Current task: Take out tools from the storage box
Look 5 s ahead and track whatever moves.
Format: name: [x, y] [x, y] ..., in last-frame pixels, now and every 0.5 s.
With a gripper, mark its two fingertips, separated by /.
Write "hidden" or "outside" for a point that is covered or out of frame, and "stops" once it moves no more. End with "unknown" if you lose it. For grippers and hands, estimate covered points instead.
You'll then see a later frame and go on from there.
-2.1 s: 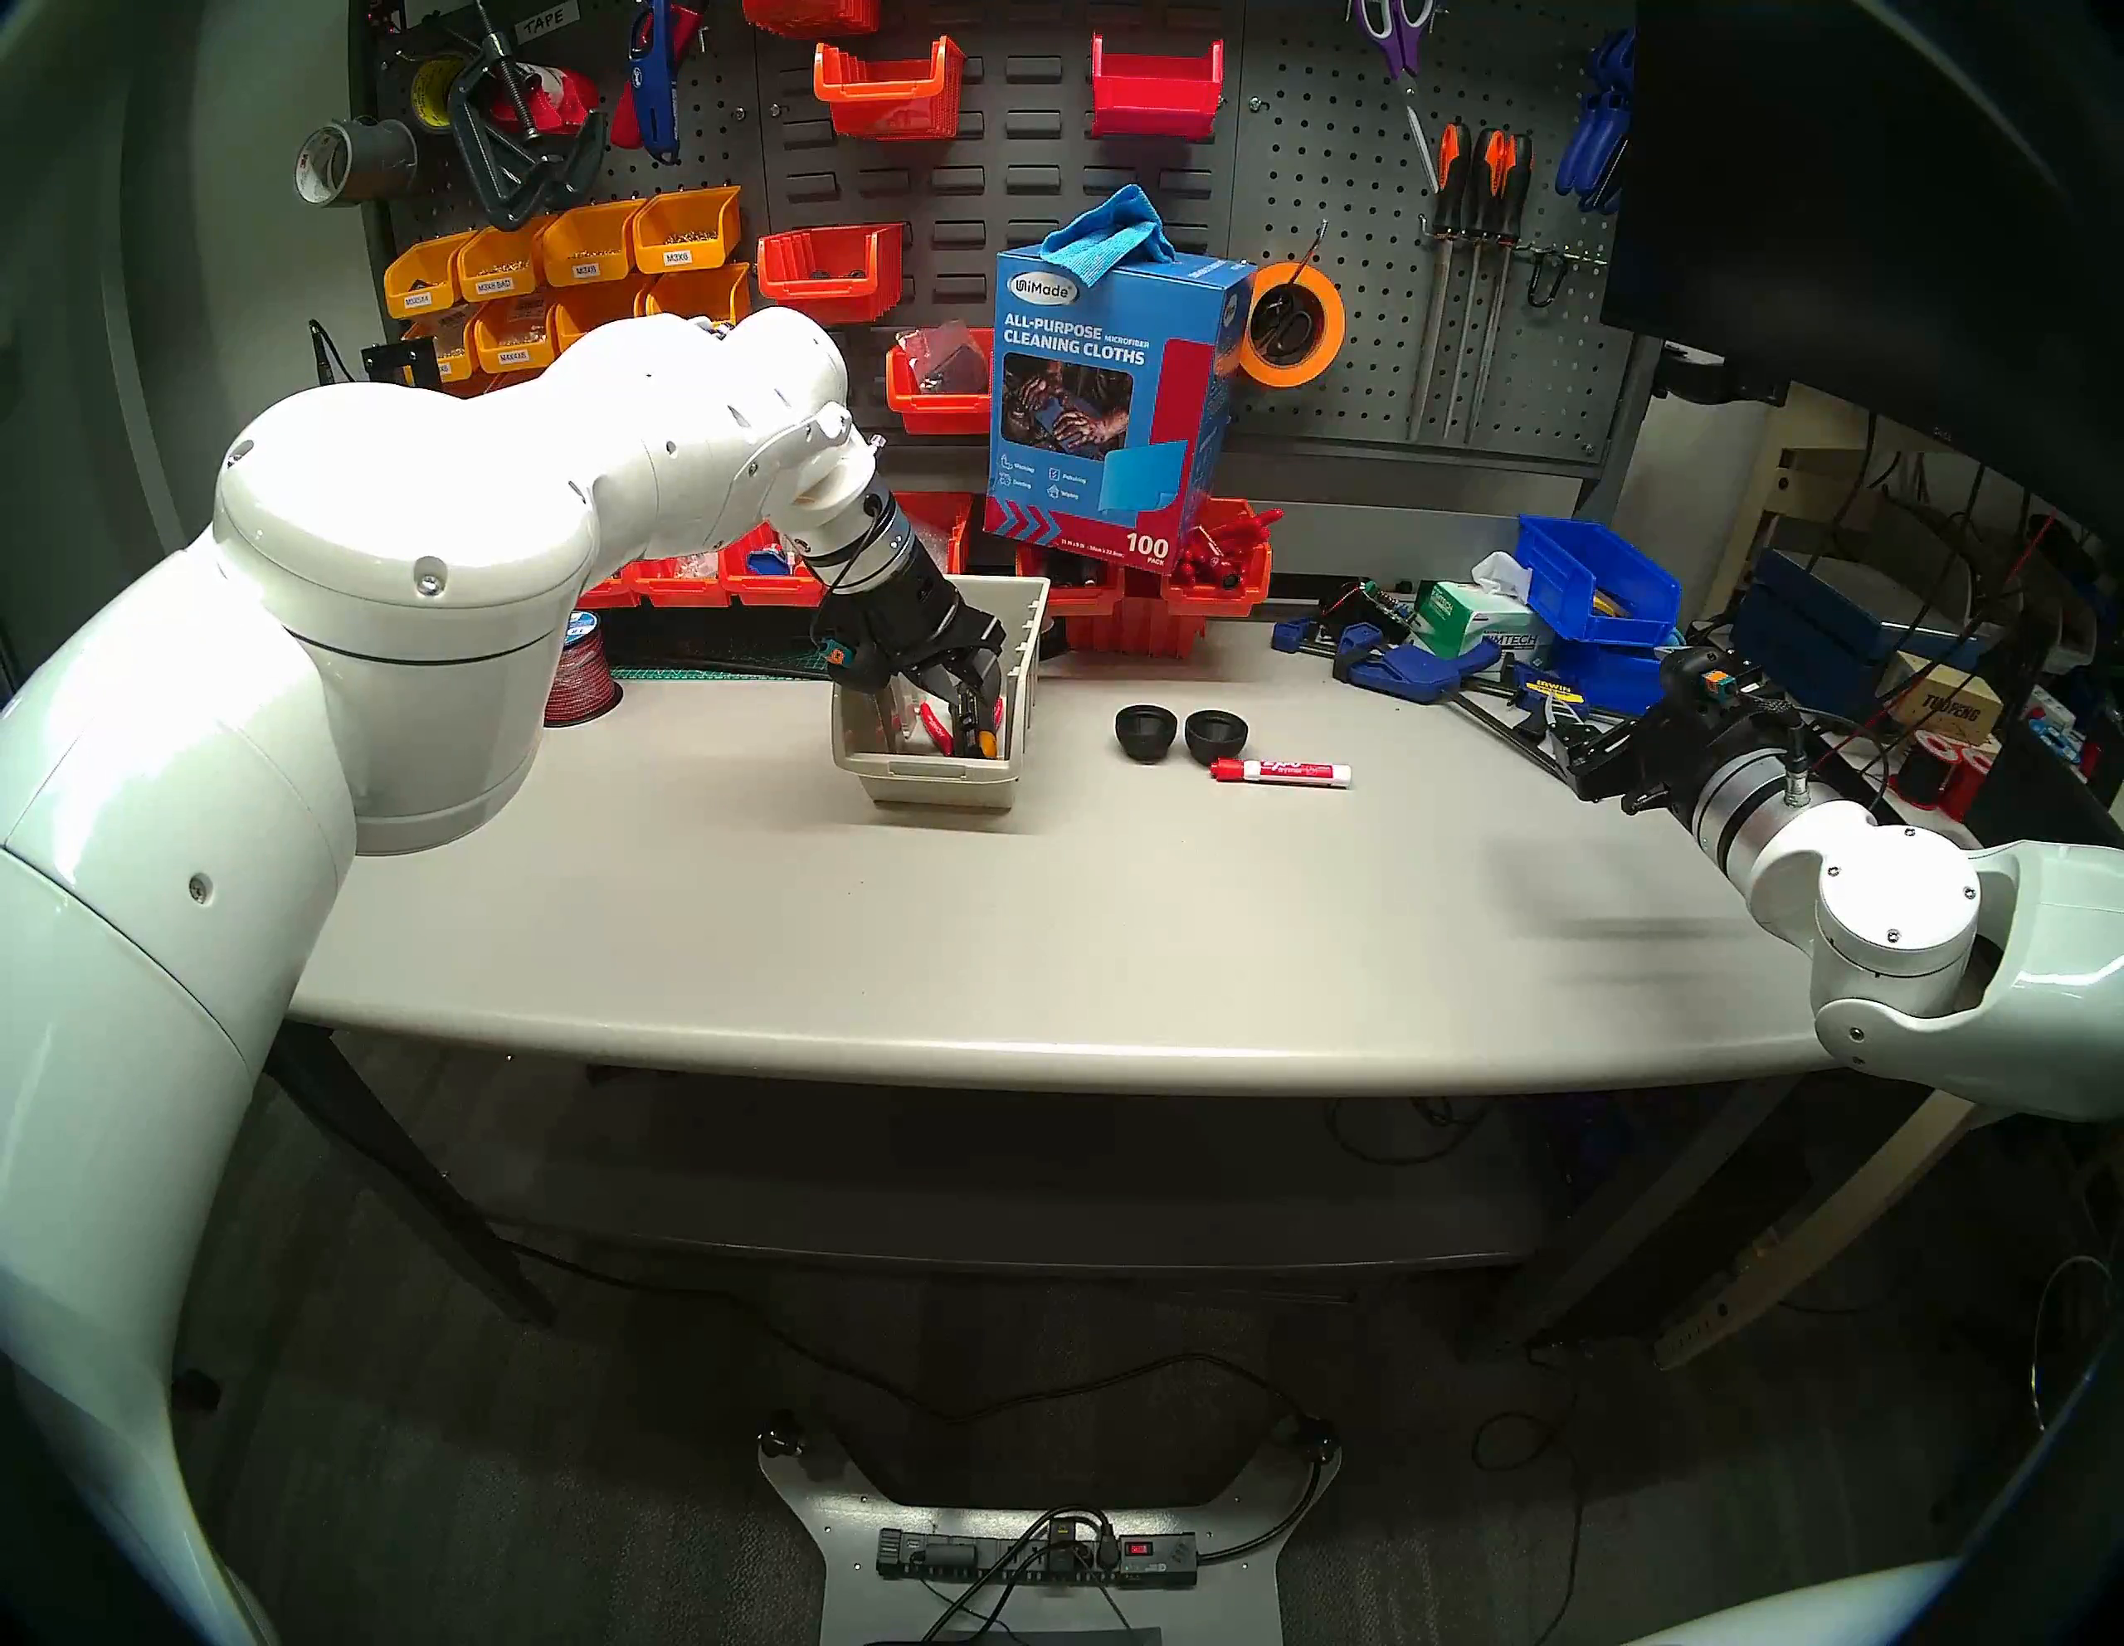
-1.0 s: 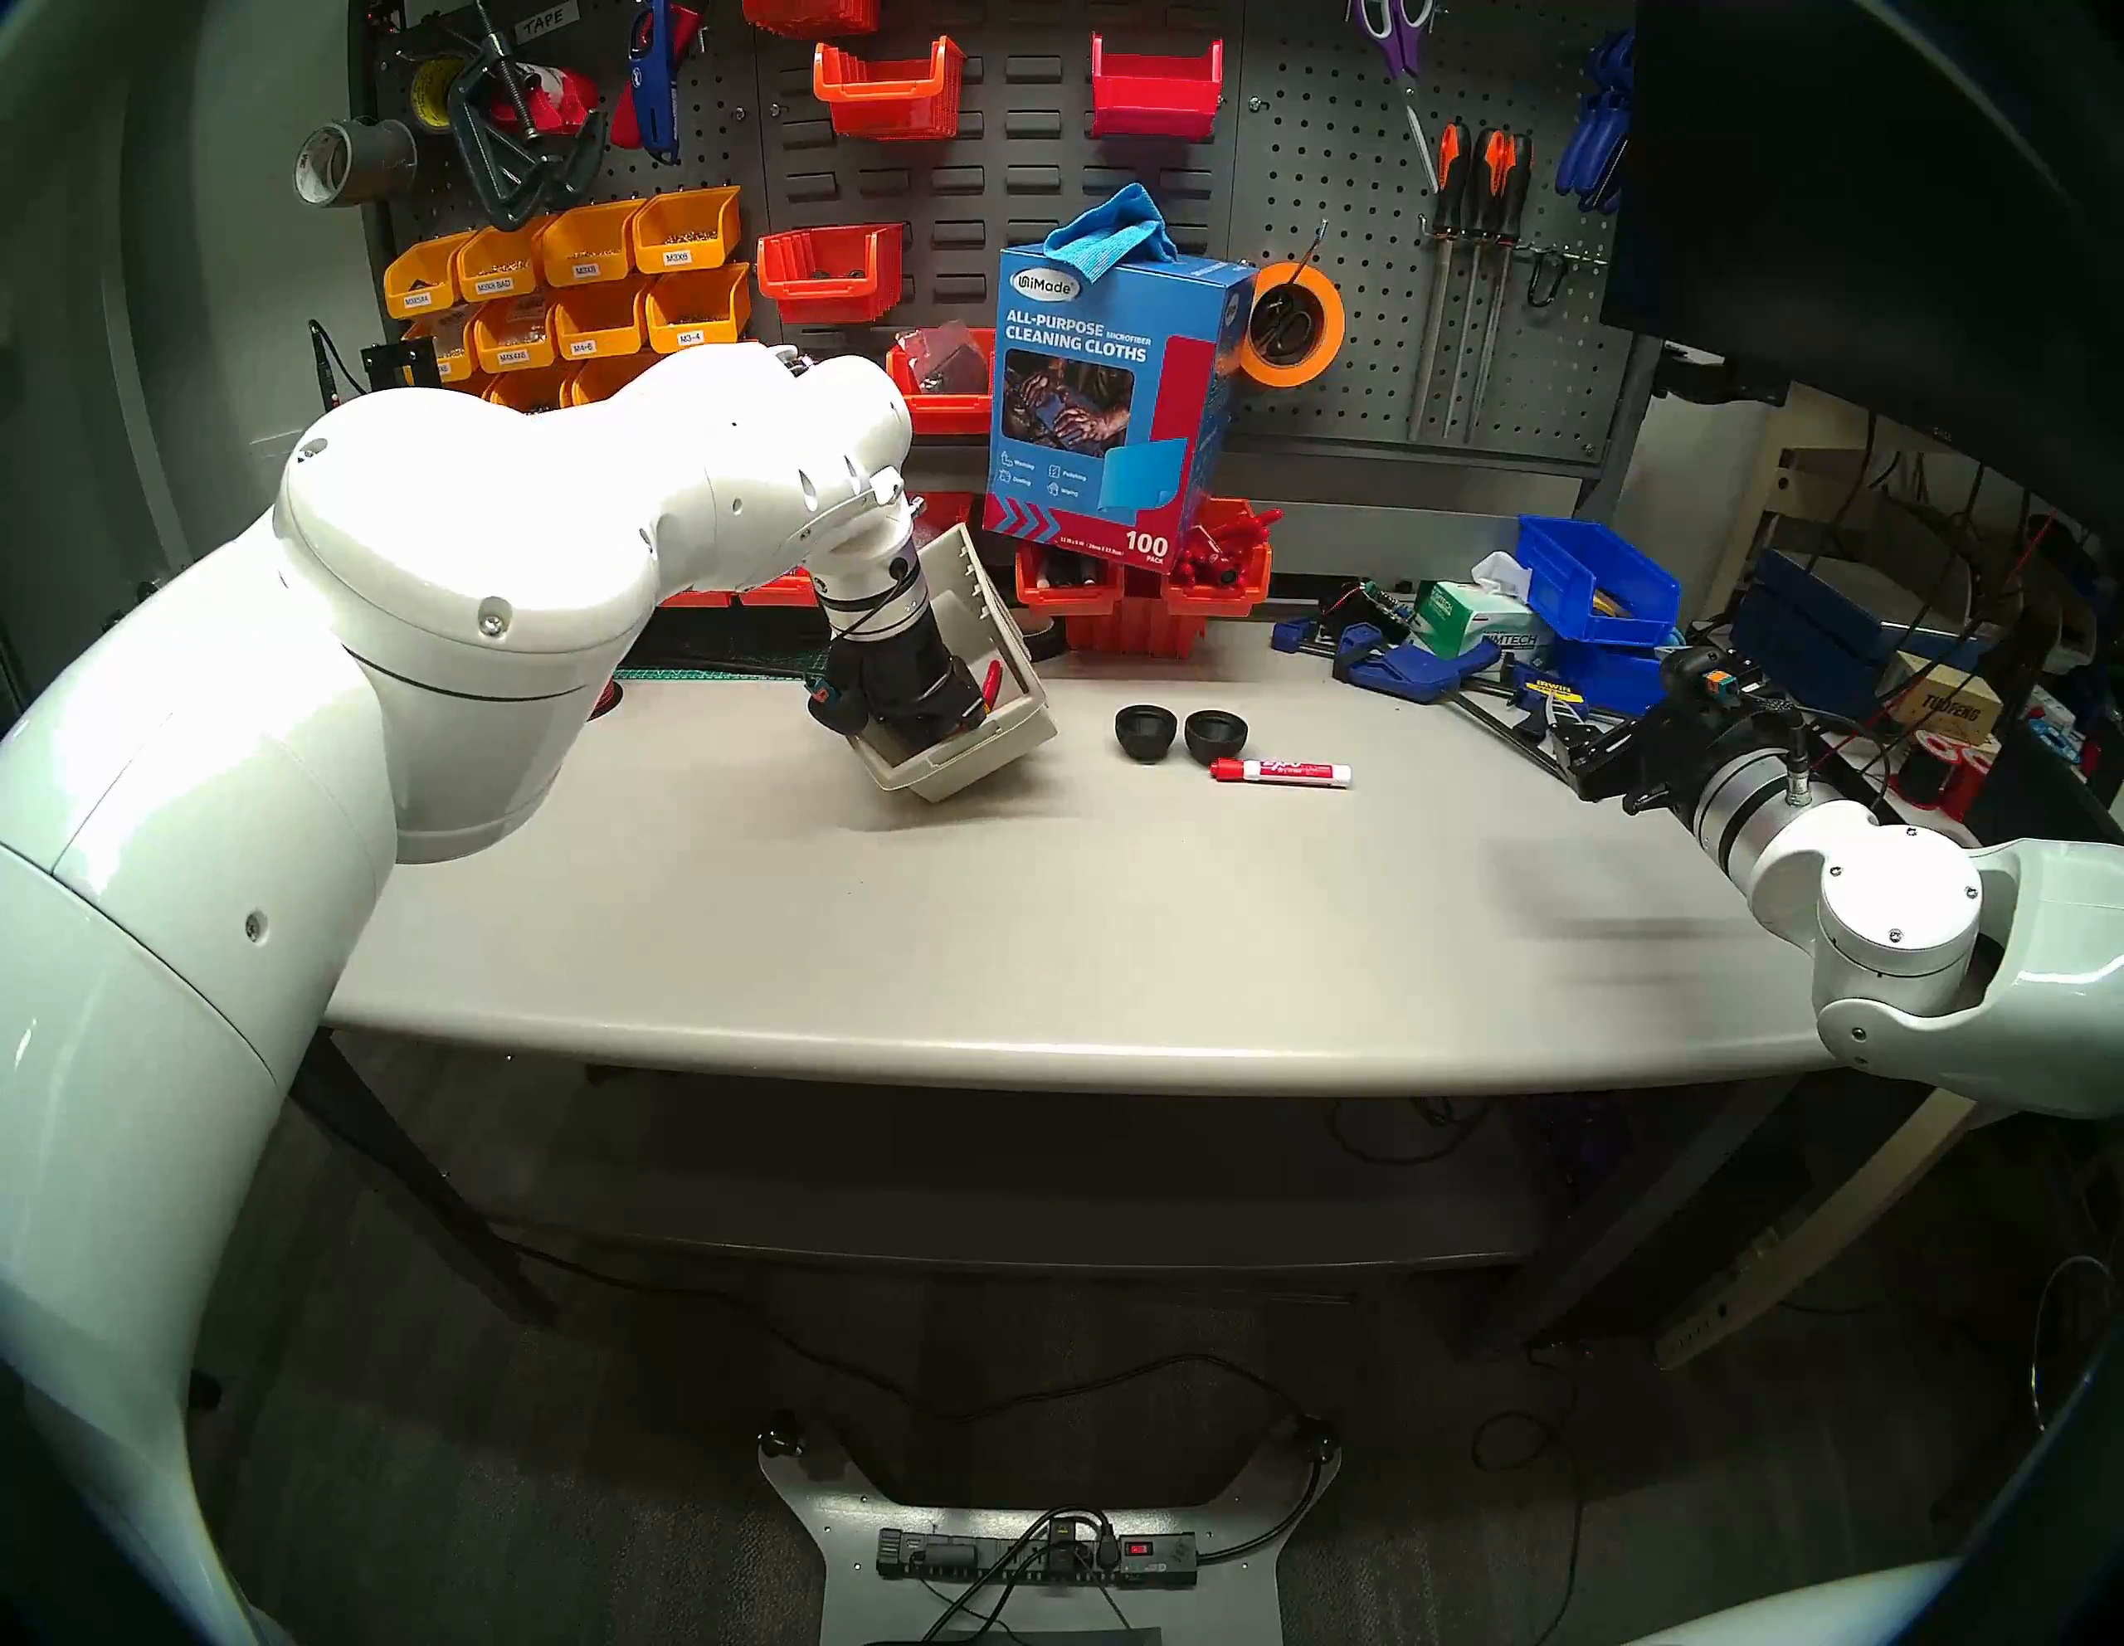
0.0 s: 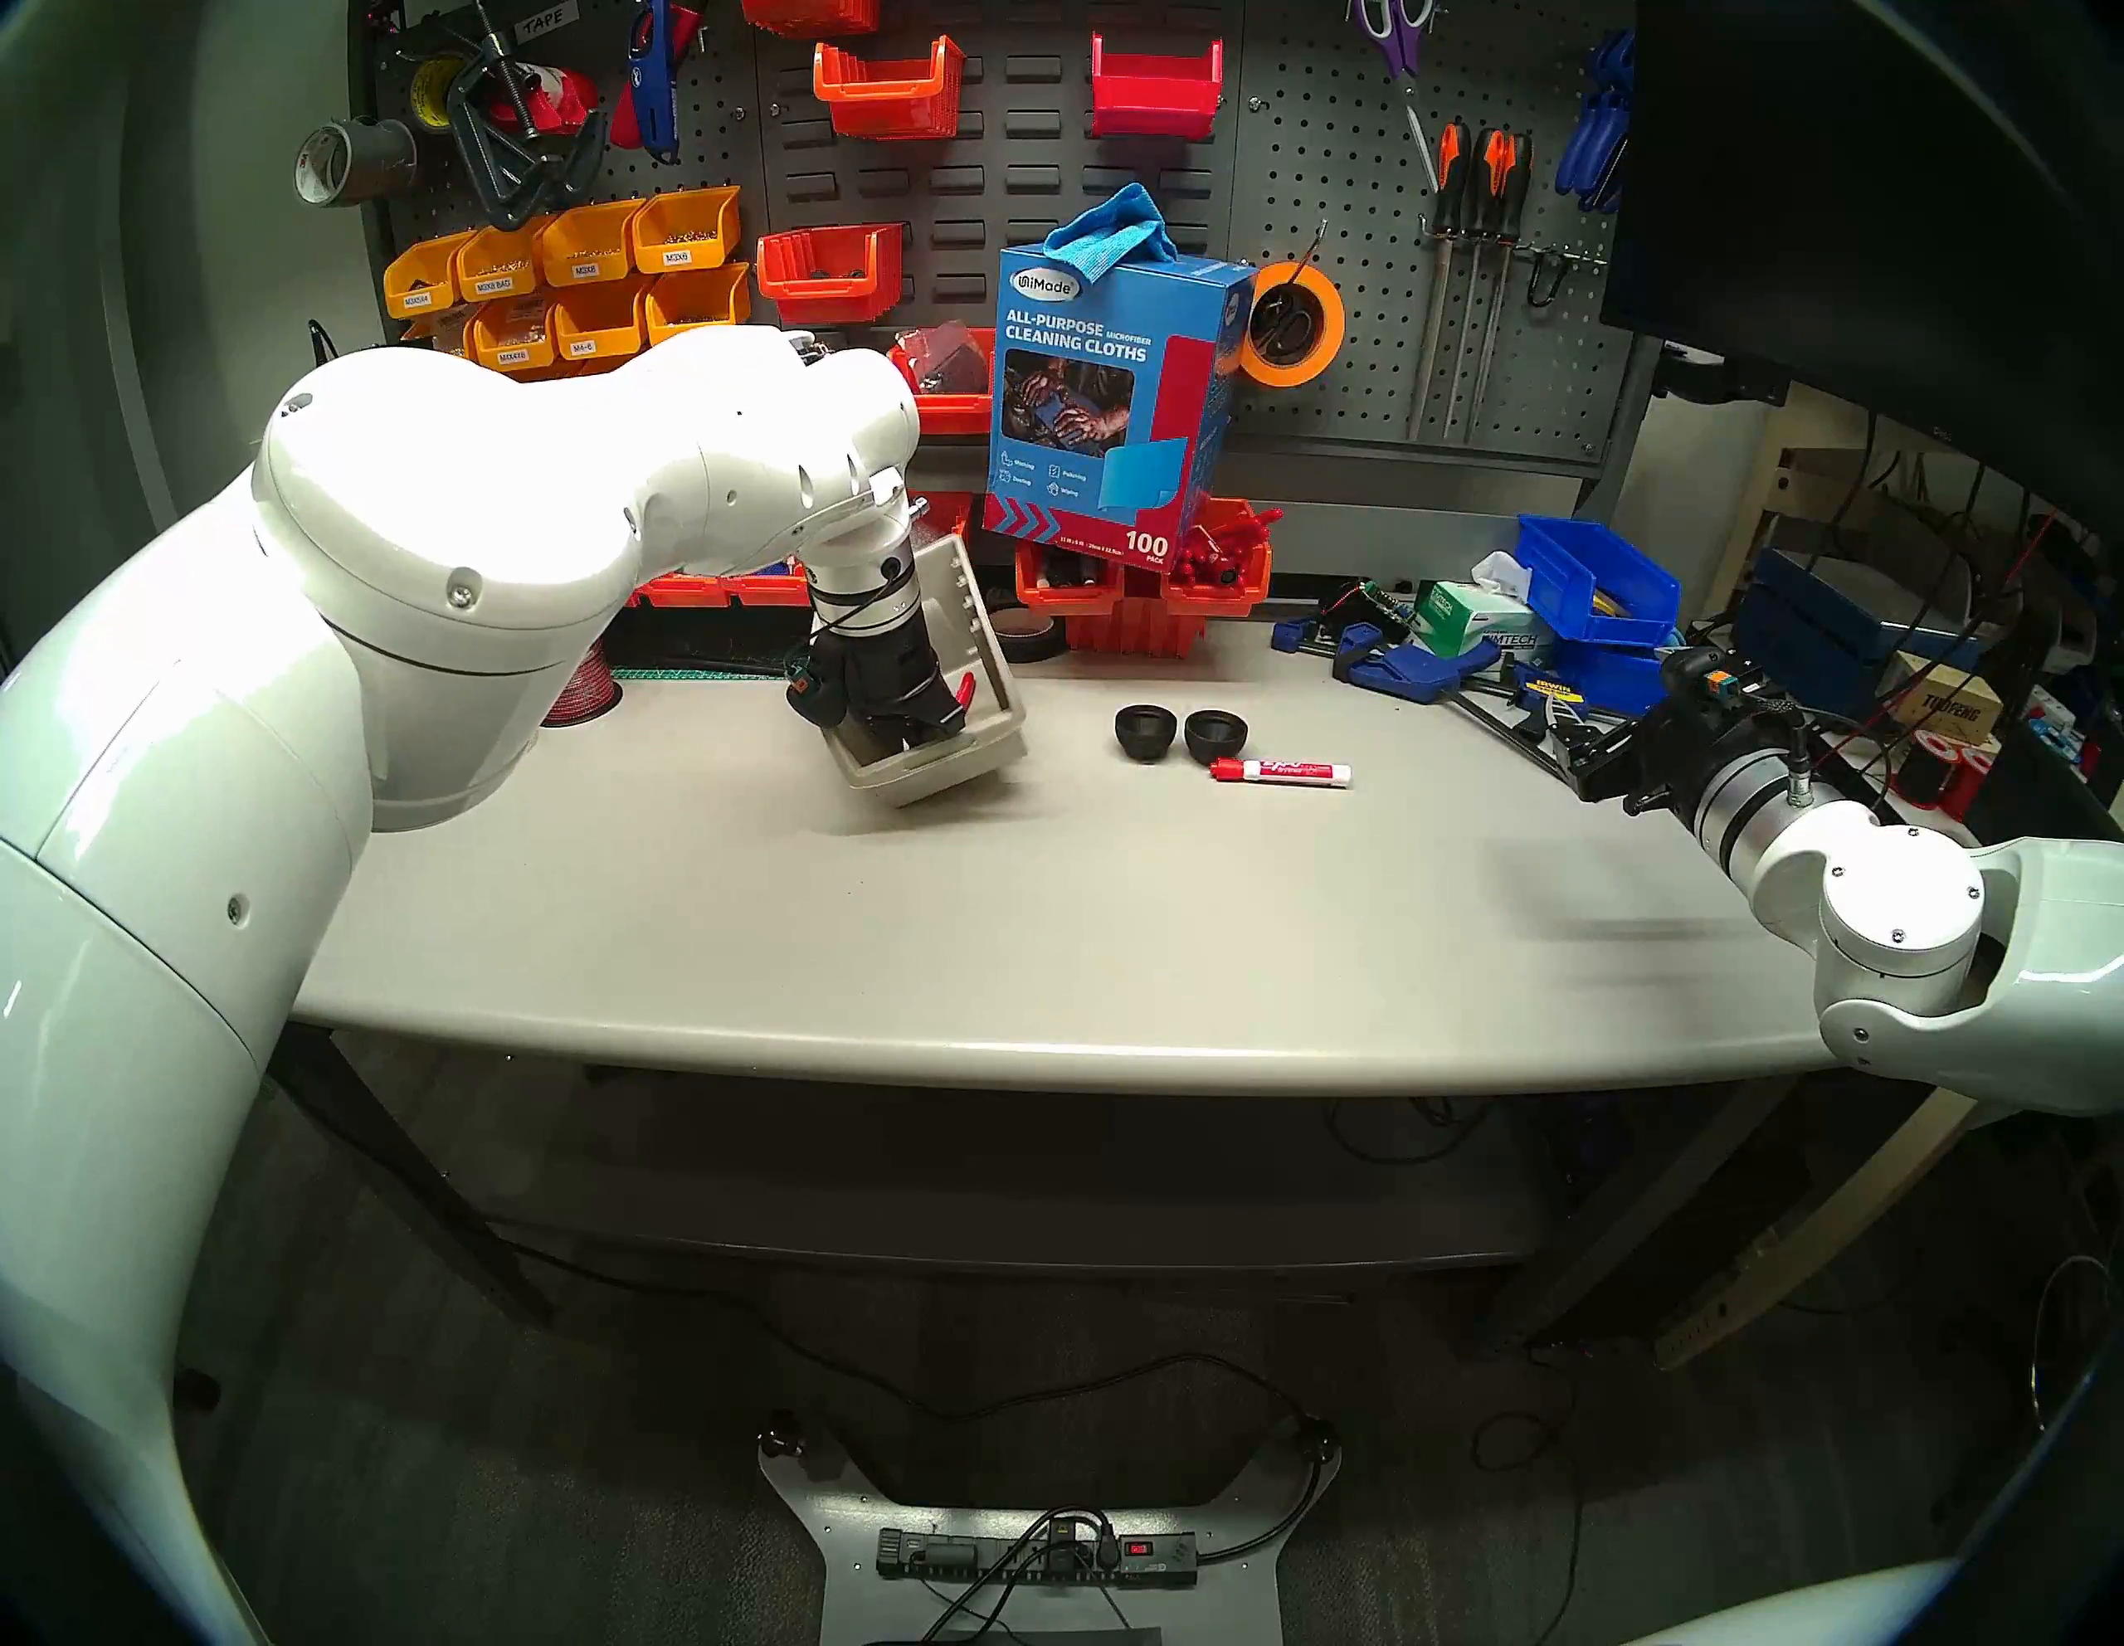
grey plastic storage box: [923, 677] [890, 690] [908, 690] [924, 690] [937, 688] [950, 687] [932, 685] [901, 697] [861, 723] stops
black and yellow utility knife: [929, 707] [913, 717] [929, 717] [941, 716] [946, 713] [951, 711] [945, 708] [921, 728] [878, 758] stops
red-handled pliers: [939, 707] [906, 727] [923, 727] [936, 726] [943, 723] [951, 721] [943, 720] [916, 740] [875, 768] stops
robot's left gripper: [920, 735]/[888, 712] [914, 704]/[854, 662] [947, 692]/[884, 660] [969, 686]/[900, 668] [996, 670]/[927, 664] [1000, 662]/[932, 661] [992, 674]/[926, 673] [955, 756]/[888, 747] [905, 789]/[844, 771] [874, 768]/[816, 740] [925, 681]/[860, 653]

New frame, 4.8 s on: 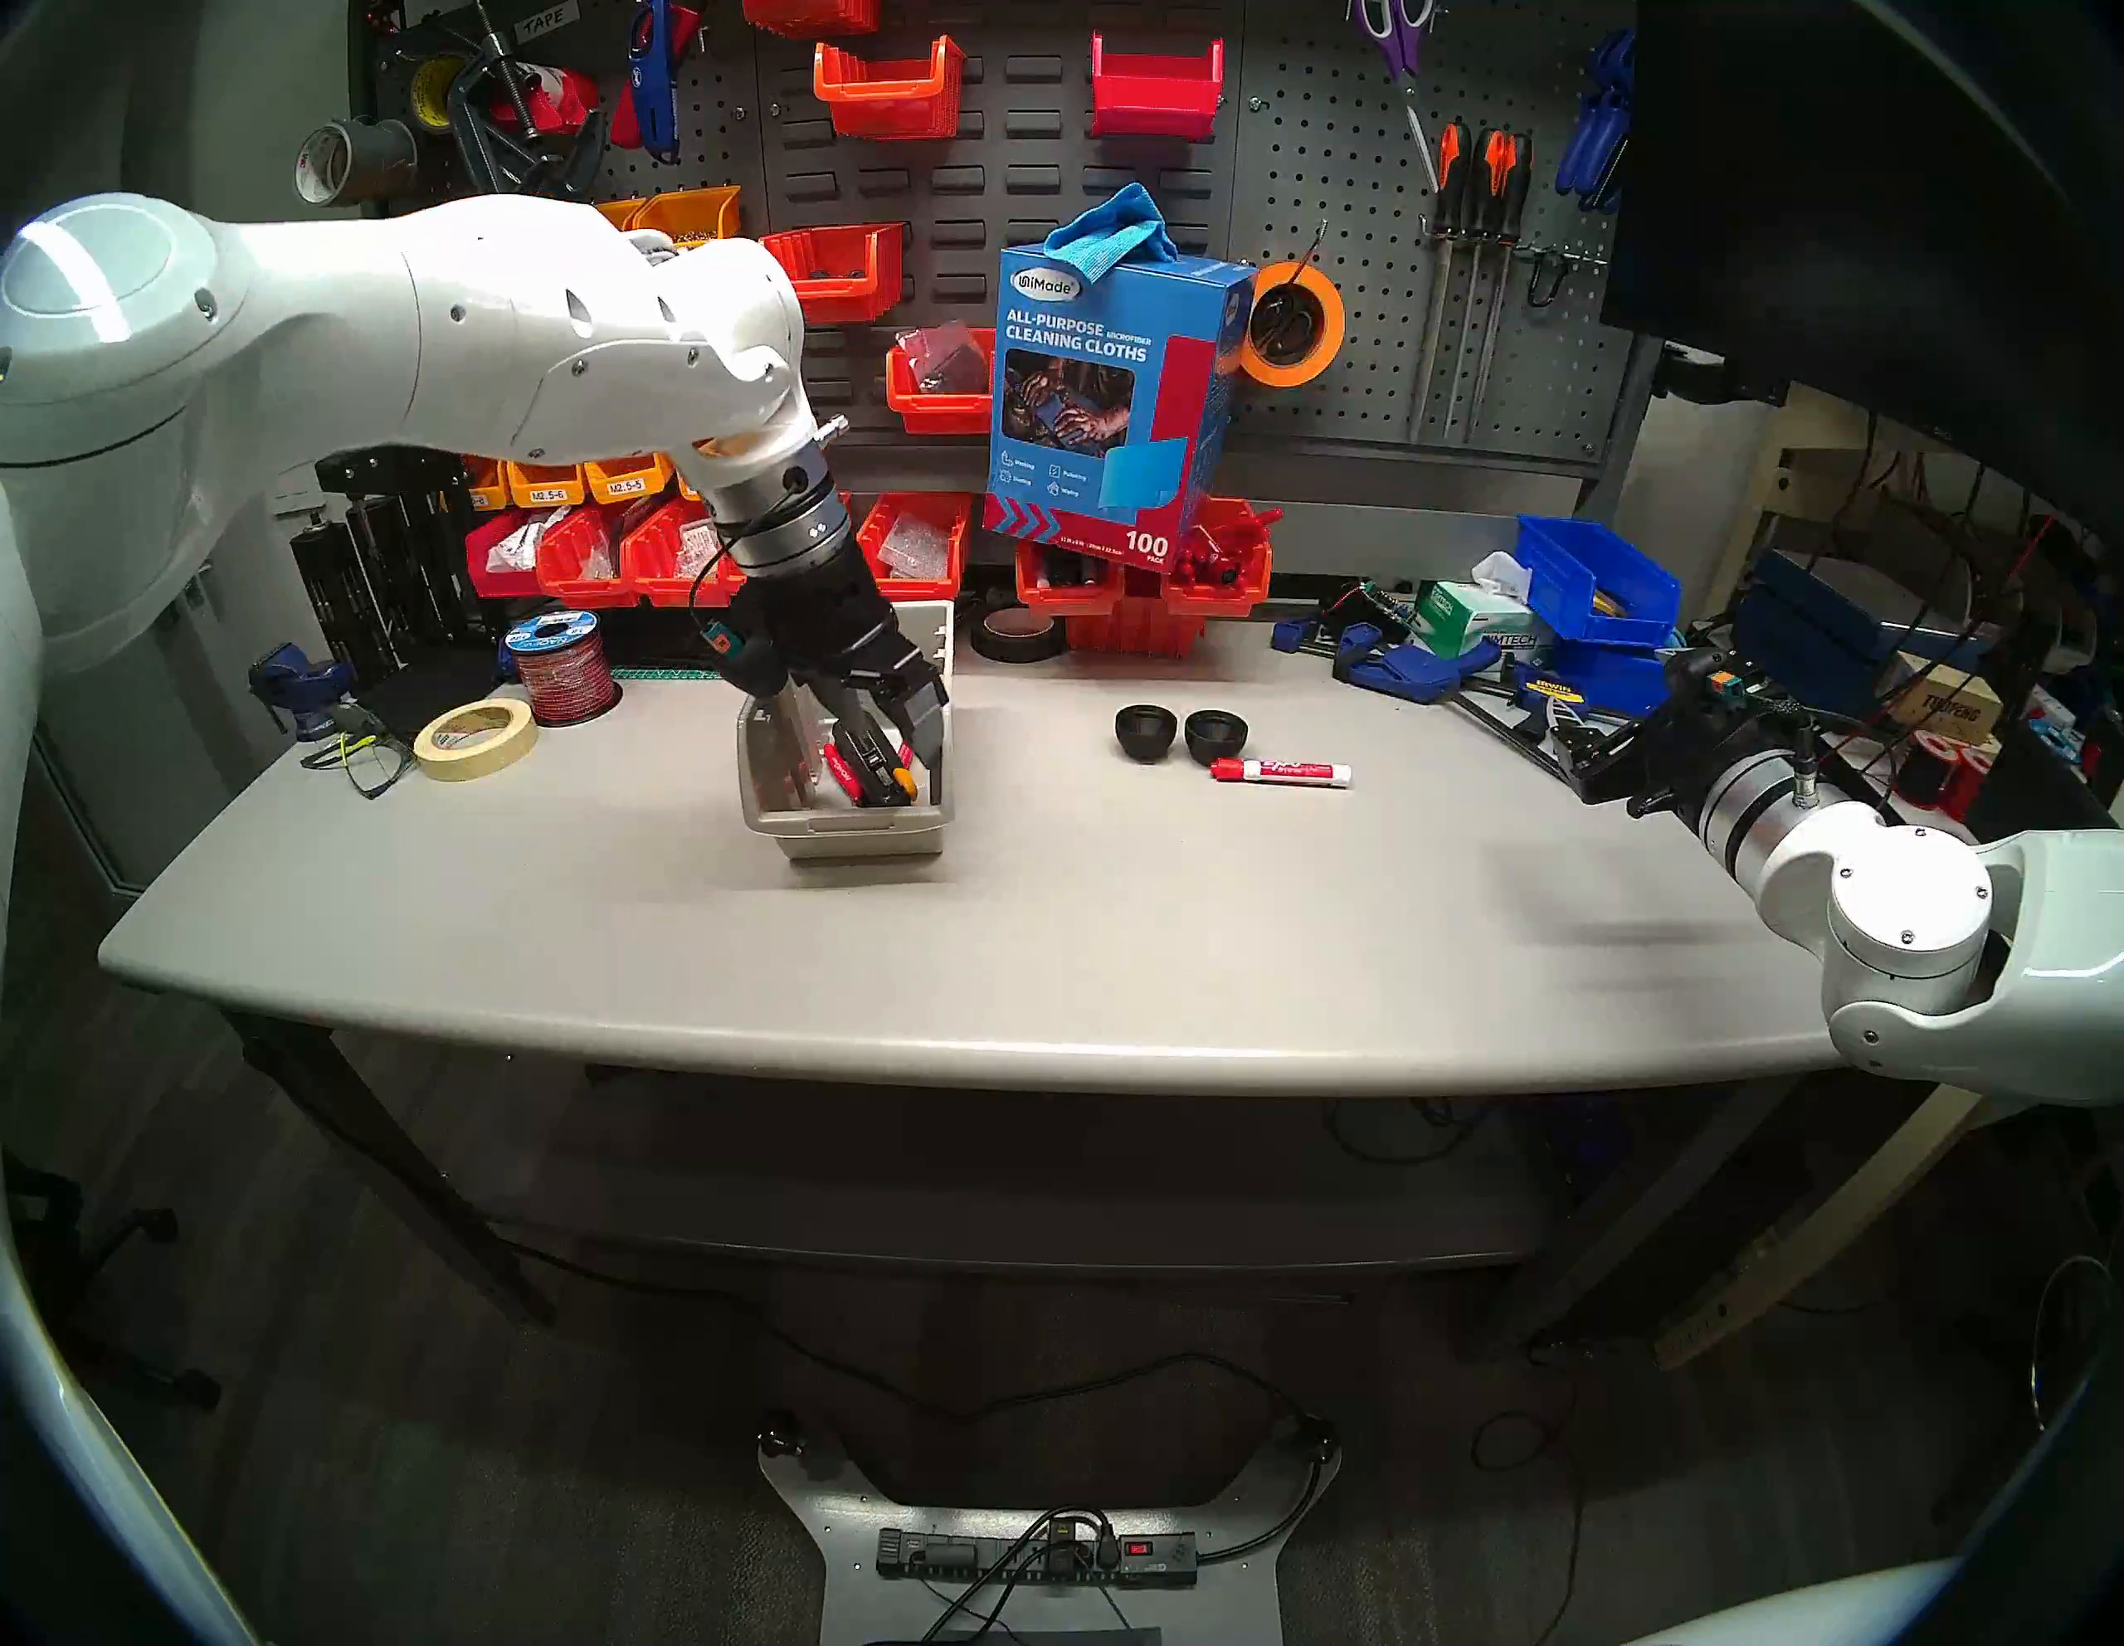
robot's left gripper: [914, 713]/[850, 684] [909, 673]/[844, 645] [851, 677]/[787, 644] [852, 704]/[789, 668] [845, 662]/[781, 623] [863, 664]/[803, 619] [876, 703]/[825, 655] [847, 708]/[817, 649] [802, 704]/[802, 639] [767, 706]/[795, 645] [819, 700]/[839, 642]

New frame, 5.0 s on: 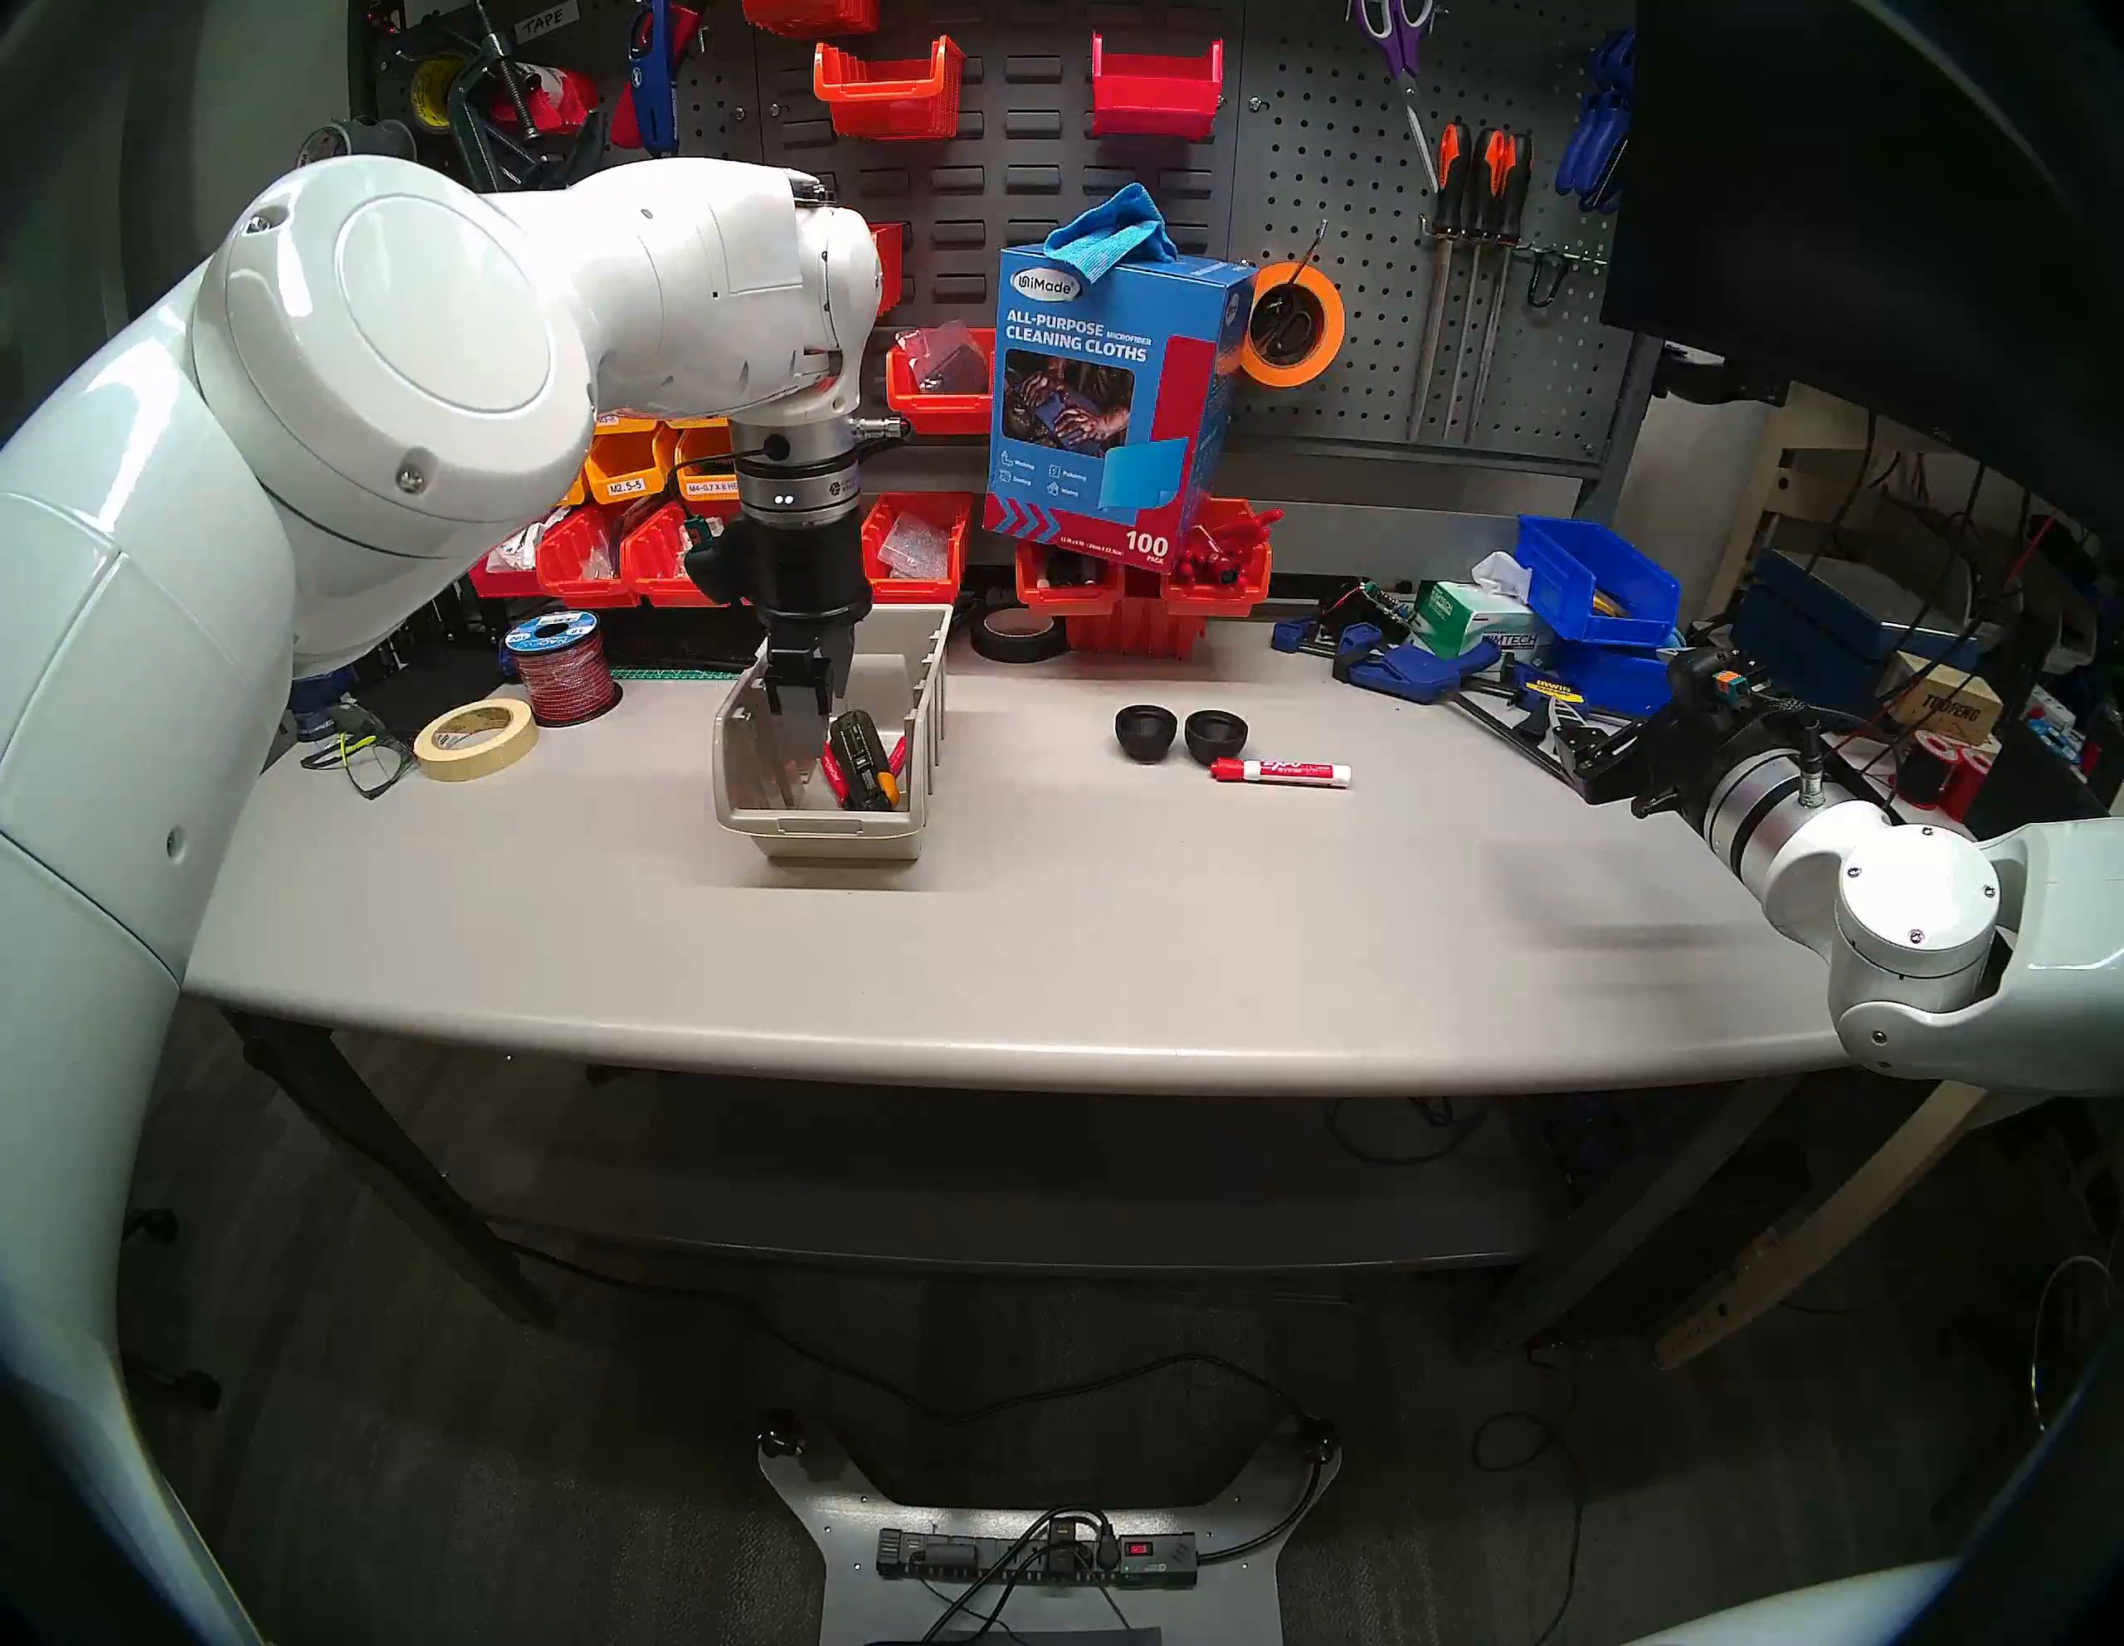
grey plastic storage box: [836, 733] [843, 732] [850, 731] [856, 730] [900, 735] [943, 740] [970, 745] [972, 748] [972, 755] [953, 761] [920, 764]
black and yellow utility knife: [863, 763] [866, 762] [869, 761] [873, 760] [915, 764] [957, 768] [985, 771] [990, 775] [990, 781] [976, 787] [945, 791]
red-handled pliers: [860, 773] [863, 773] [866, 773] [870, 773] [912, 777] [954, 781] [981, 785] [987, 788] [986, 795] [968, 800] [935, 804]
robot's left gripper: [819, 700]/[839, 642] [890, 691]/[880, 637] [905, 661]/[862, 610] [917, 653]/[848, 616] [989, 664]/[915, 646] [1026, 653]/[951, 647] [1048, 626]/[972, 623] [1046, 664]/[971, 659] [1049, 675]/[973, 666] [1031, 688]/[956, 672] [991, 708]/[920, 680]

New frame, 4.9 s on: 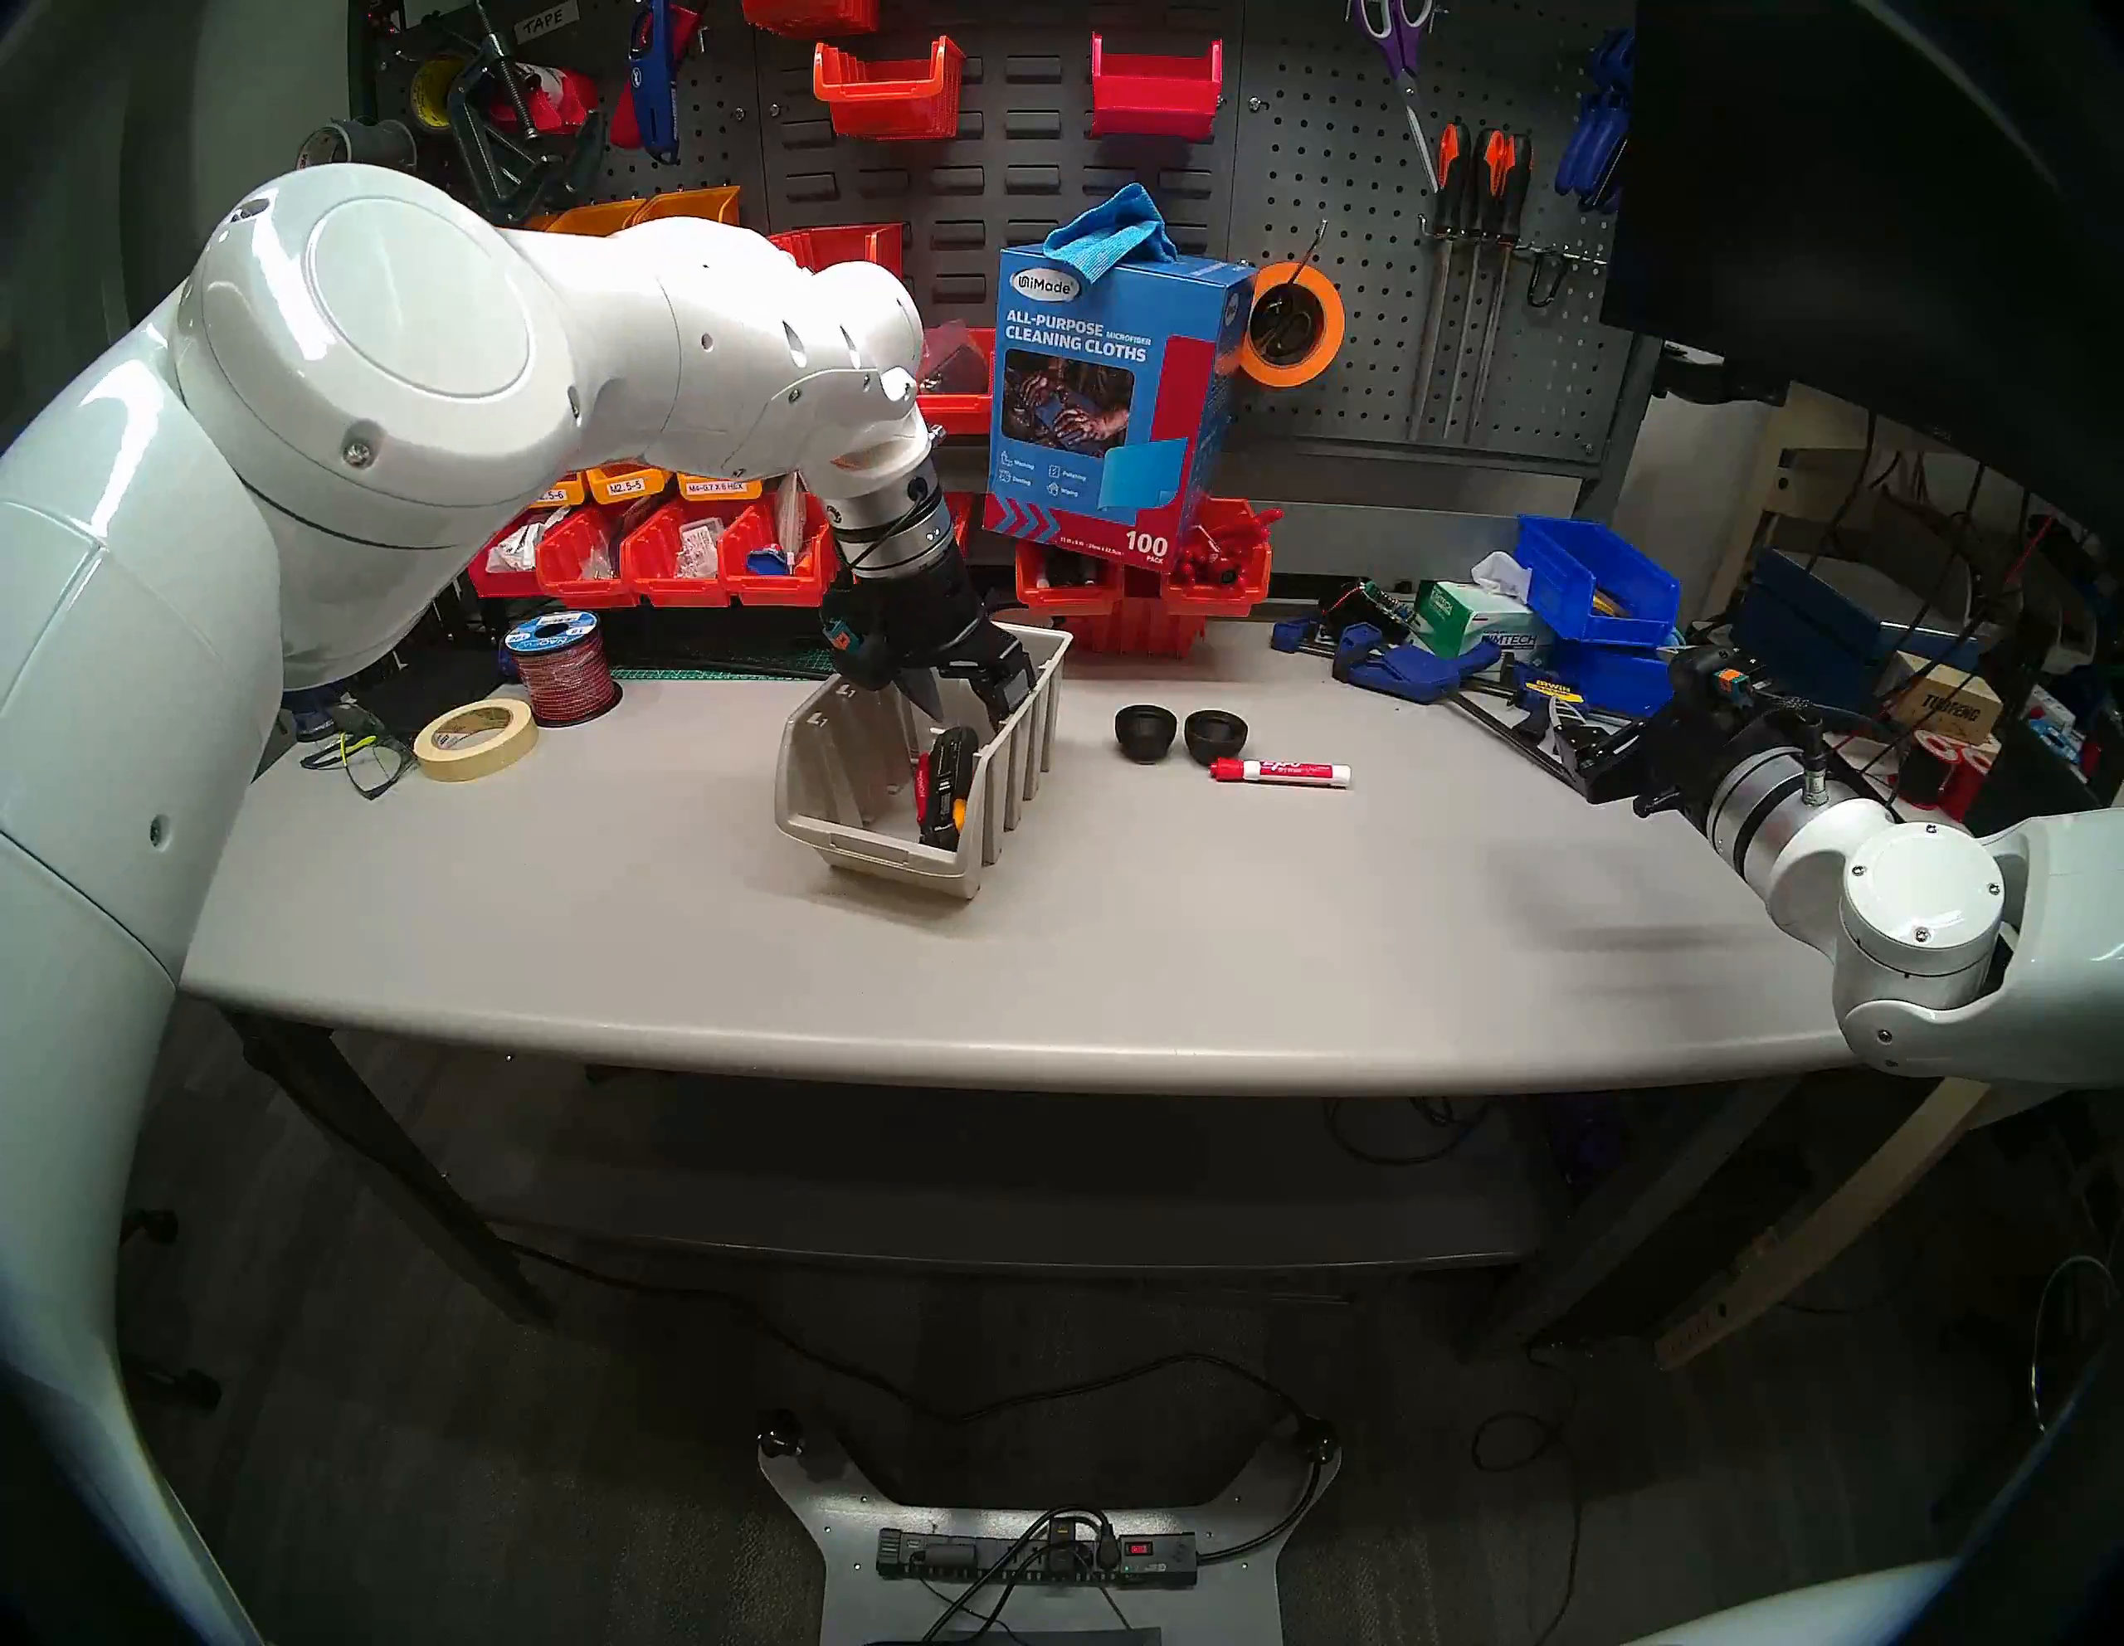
grey plastic storage box: [926, 763] [896, 767] [890, 767] [876, 777] [864, 783] [852, 789] [908, 777] [933, 771] [949, 762] stops
black and yellow utility knife: [949, 790] [926, 796] [916, 796] [903, 806] [880, 817] [858, 827] [906, 806] [943, 763] [989, 692] [1063, 638] [1143, 590]
red-handled pliers: [939, 803] [916, 810] [906, 810] [893, 820] [869, 826] [844, 832] [901, 809] [940, 761] [991, 692] [1068, 638] [1149, 590]
robot's left gripper: [996, 706]/[922, 679] [957, 751]/[897, 720] [946, 757]/[880, 719] [925, 768]/[861, 724] [880, 812]/[823, 759] [872, 799]/[854, 783] [950, 763]/[930, 749] [978, 705]/[961, 695] [1026, 634]/[1008, 625] [1076, 529]/[1057, 521] [1165, 486]/[1144, 481]

